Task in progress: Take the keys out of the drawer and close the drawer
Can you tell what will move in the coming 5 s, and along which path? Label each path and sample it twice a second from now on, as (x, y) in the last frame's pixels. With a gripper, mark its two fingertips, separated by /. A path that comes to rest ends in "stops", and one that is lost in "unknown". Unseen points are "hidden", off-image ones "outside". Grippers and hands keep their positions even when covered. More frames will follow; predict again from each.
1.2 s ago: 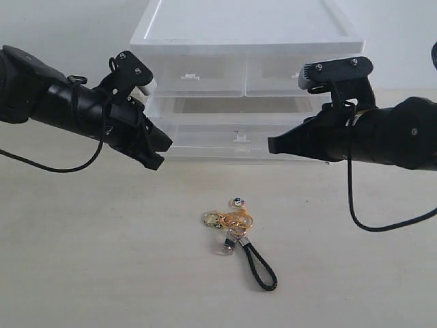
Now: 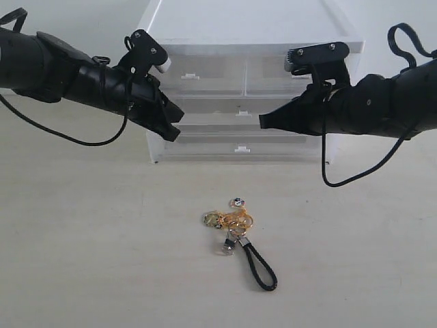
robot's left gripper: (178, 116)/(179, 117) (176, 124)/(177, 125) (160, 112)/(162, 113) (129, 161)/(131, 163) (65, 278)/(66, 284) outside outside outside outside outside outside
robot's right gripper: (290, 116)/(290, 116) (289, 120)/(289, 120) (304, 129)/(305, 129) (293, 145)/(293, 145) (317, 190)/(318, 190) (323, 224)/(323, 223) stops

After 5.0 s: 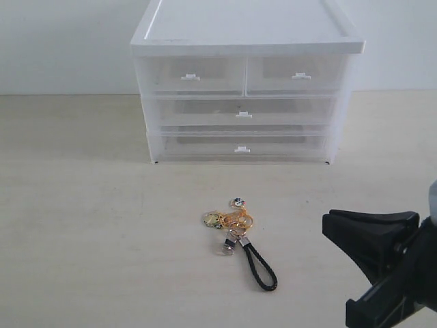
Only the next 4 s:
robot's right gripper: (323, 223)/(323, 223) (382, 209)/(382, 208) outside outside outside outside outside stops

